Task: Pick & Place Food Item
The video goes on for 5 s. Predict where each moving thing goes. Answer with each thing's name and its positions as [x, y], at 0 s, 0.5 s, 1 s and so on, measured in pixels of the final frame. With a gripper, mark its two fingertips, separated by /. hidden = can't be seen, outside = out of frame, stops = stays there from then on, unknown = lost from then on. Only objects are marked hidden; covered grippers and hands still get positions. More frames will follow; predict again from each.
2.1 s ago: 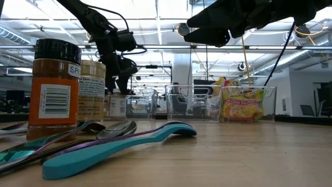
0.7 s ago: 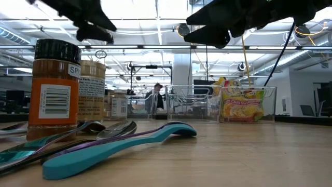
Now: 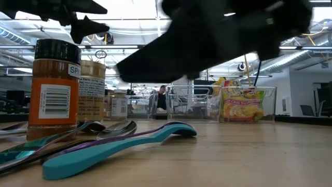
orange spice jar with black lid: [54, 91] [54, 91] [54, 91] [53, 91] [101, 52] [159, 52] [169, 63] [171, 67] [171, 68] [168, 61] [155, 23]
robot's left gripper: [110, 28]/[108, 12] [111, 29]/[109, 13] [111, 29]/[109, 12] [112, 32]/[111, 15] [112, 32]/[111, 15] [118, 38]/[119, 20] [154, 38]/[155, 20] [176, 55]/[179, 44] [174, 58]/[177, 49] [174, 55]/[177, 47] [158, 2]/outside
robot's right gripper: [121, 63]/[125, 75] [60, 99]/[82, 103] [58, 92]/[76, 96] [64, 93]/[72, 95] [112, 57]/[113, 62] [167, 53]/[166, 57] [172, 67]/[172, 71] [174, 72]/[174, 75] [174, 72]/[174, 75] [174, 73]/[174, 76] [188, 53]/[185, 62]

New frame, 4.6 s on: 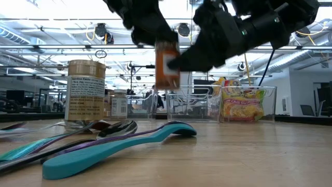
orange spice jar with black lid: [168, 60] [152, 14] [146, 32] [142, 66] [137, 100] [134, 105] stops
robot's left gripper: [172, 47]/[175, 38] [153, 0]/outside [135, 32]/[143, 27] [134, 77]/[142, 76] [135, 92]/[144, 91] [132, 95]/[141, 95] [131, 95]/[142, 95] [134, 71]/[144, 68] [139, 20]/[142, 8] [119, 14]/outside [129, 19]/outside
robot's right gripper: [173, 68]/[173, 72] [191, 44]/[187, 55] [197, 40]/[194, 52] [195, 44]/[193, 56] stops

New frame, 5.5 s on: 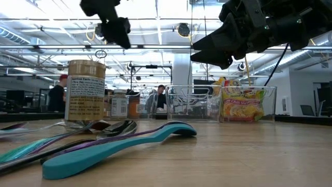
tan spice jar with gold lid: [86, 96] [86, 96] [86, 96] [88, 91] [91, 86] [103, 74] [142, 45] [139, 66] [139, 92] [139, 104] [140, 104]
robot's left gripper: [131, 48]/[120, 23] [106, 65]/[92, 55] [104, 65]/[93, 56] [101, 70]/[84, 60] [102, 77]/[86, 71] [114, 54]/[111, 46] [137, 39]/[142, 33] [134, 57]/[142, 53] [135, 83]/[144, 81] [136, 93]/[145, 92] [137, 75]/[144, 73]

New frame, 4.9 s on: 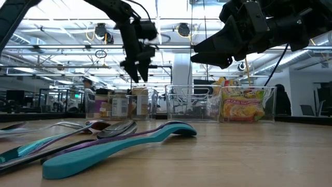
robot's left gripper: [137, 82]/[145, 81] [129, 36]/[134, 32] [111, 5]/outside [109, 19]/[111, 11] [95, 28]/[96, 20] [86, 19]/[81, 5] [83, 27]/[78, 15] [80, 33]/[73, 20] [83, 43]/[75, 30] [83, 45]/[76, 33] [83, 47]/[76, 31]
robot's right gripper: [194, 49]/[192, 58] [194, 49]/[192, 58] [194, 49]/[192, 58] [194, 49]/[192, 58] [194, 49]/[192, 58] [194, 49]/[192, 58] [194, 49]/[192, 58] [194, 49]/[192, 58] [194, 48]/[192, 58] [194, 47]/[192, 57] [191, 44]/[184, 55]

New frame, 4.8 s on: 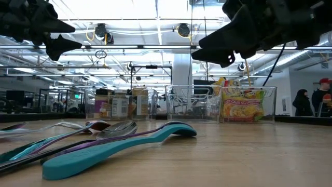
teal plastic spoon: [119, 148] [119, 148] [114, 148] [147, 140] [174, 133] [175, 133] [175, 133] [171, 134] [165, 134] [171, 132] [174, 132]
purple metal spoon: [121, 138] [121, 138] [115, 139] [144, 134] [167, 129] [167, 129] [168, 129] [165, 130] [160, 130] [165, 129] [171, 127]
dark silver metal spoon: [75, 144] [75, 144] [75, 144] [71, 144] [67, 145] stops
robot's right gripper: [199, 43]/[193, 55] [166, 72]/[159, 76] [160, 132]/[155, 127] [175, 128]/[174, 121] [191, 110]/[189, 107] [194, 111]/[189, 105] [198, 124]/[185, 114] [173, 103]/[166, 99] [178, 132]/[171, 127] [186, 137]/[183, 135] [199, 145]/[199, 144]

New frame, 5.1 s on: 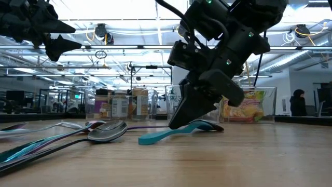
teal plastic spoon: [175, 132] [176, 132] [177, 132] [181, 132] [186, 132] [191, 131] stops
purple metal spoon: [172, 126] [174, 126] [175, 126] [179, 108] [184, 78] [190, 61] [198, 88] [202, 96] [196, 106] [193, 111] [193, 111]
robot's right gripper: [199, 145]/[199, 145] [196, 144]/[195, 142] [195, 144]/[194, 141] [188, 124]/[188, 124] [177, 47]/[177, 47] [186, 61]/[187, 61] [193, 87]/[193, 87] [195, 90]/[195, 90] [193, 90]/[196, 91] [180, 54]/[184, 58] outside/[189, 12]

